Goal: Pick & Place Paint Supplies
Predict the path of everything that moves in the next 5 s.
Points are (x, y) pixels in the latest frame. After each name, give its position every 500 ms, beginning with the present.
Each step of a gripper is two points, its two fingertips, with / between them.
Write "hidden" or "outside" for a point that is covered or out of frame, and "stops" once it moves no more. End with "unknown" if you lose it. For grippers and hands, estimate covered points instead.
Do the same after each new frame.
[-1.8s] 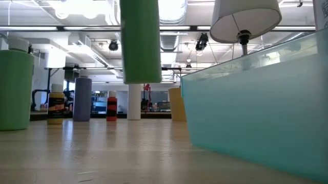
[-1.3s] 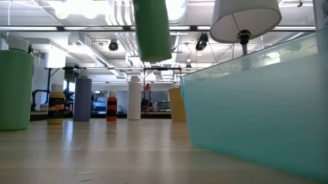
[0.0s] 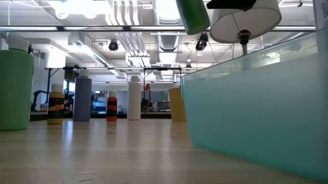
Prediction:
green paint bottle: (190, 5) (192, 5) (193, 5) (194, 5) (195, 4) (197, 2) (199, 1) (199, 1) (199, 1) (197, 2) (185, 9)
robot's right gripper: outside/(207, 6) (180, 3)/(189, 14) (185, 13)/(190, 20) (186, 15)/(190, 20) (191, 9)/(195, 14) outside/(194, 4) outside outside outside outside outside

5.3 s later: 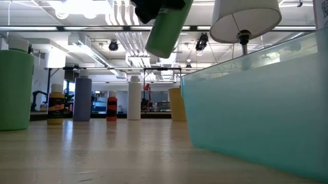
green paint bottle: (173, 16) (171, 19) (170, 20) (170, 21) (171, 21) (179, 21) (230, 11) (284, 23) (312, 45) (324, 50) hidden
robot's left gripper: (180, 14)/(181, 2) (179, 18)/(179, 3) (179, 19)/(178, 5) (178, 20)/(177, 6) (178, 20)/(177, 6) (176, 19)/(176, 0) (160, 4)/outside (161, 2)/outside stops
robot's right gripper: outside outside outside outside outside outside outside outside outside outside/(326, 12) outside

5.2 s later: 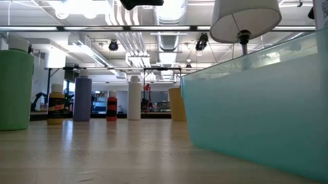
robot's left gripper: (161, 2)/outside (161, 2)/outside (161, 2)/outside (161, 2)/outside (161, 3)/outside (161, 3)/outside (161, 3)/outside (159, 4)/outside (138, 26)/(142, 18) (111, 3)/outside outside
robot's right gripper: outside outside outside outside outside outside outside outside outside outside/(229, 1) (227, 1)/(234, 8)

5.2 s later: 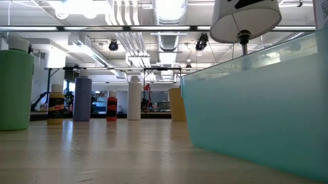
red paint bottle with black label: hidden hidden hidden hidden hidden hidden hidden hidden (102, 8) (143, 7) (194, 5)
robot's right gripper: (227, 1)/(235, 8) (227, 2)/(234, 9) (227, 3)/(234, 9) (228, 4)/(234, 10) (227, 4)/(234, 10) (227, 4)/(234, 11) (228, 5)/(235, 11) (229, 6)/(234, 11) (226, 7)/(228, 13) outside outside

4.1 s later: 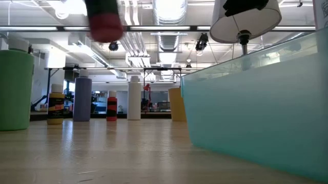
red paint bottle with black label: (102, 8) (153, 6) (198, 4) (213, 1) (217, 1) (220, 1) (223, 1) (226, 1) hidden hidden hidden
robot's left gripper: outside outside outside outside outside outside outside outside (167, 39)/(169, 36) outside outside
robot's right gripper: (225, 9)/(226, 15) outside outside outside outside outside outside outside outside outside outside

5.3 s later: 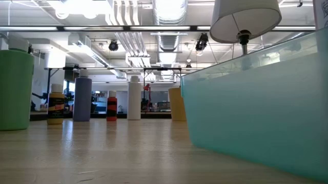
robot's left gripper: outside outside outside outside outside outside (179, 0)/outside outside (162, 3)/outside stops

